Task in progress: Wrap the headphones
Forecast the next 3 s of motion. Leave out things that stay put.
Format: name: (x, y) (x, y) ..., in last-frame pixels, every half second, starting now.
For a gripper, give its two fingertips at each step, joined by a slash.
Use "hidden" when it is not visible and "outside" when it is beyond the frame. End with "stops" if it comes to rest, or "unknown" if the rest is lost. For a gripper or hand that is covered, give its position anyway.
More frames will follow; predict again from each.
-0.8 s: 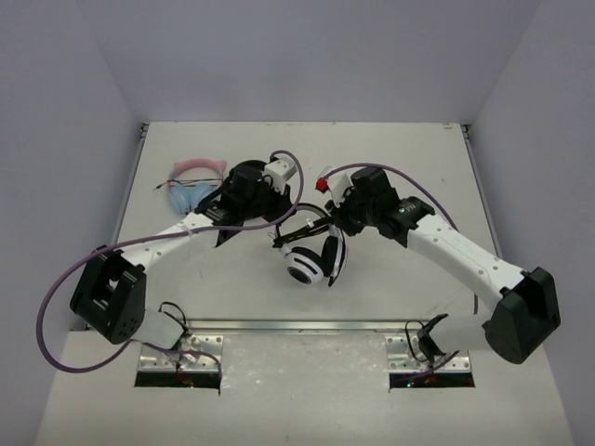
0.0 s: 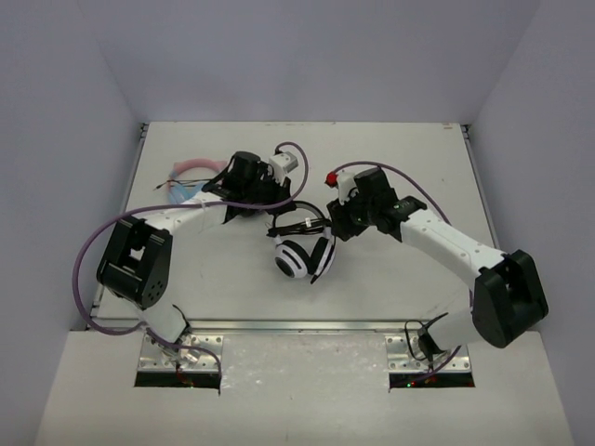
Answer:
black and white headphones: (303, 245) (304, 248) (306, 251) (305, 255) (308, 257) (315, 259) (316, 260)
robot's left gripper: (293, 206)/(295, 207) (296, 209)/(297, 211) (298, 212)/(299, 213) (299, 218)/(300, 219) (303, 224)/(303, 225) (312, 229)/(315, 231) (291, 192)/(317, 202)
robot's right gripper: (334, 231)/(344, 224) (336, 243)/(347, 238) (340, 244)/(354, 243) (341, 238)/(357, 239) (342, 235)/(361, 234) (346, 255)/(363, 251) (354, 253)/(375, 248)

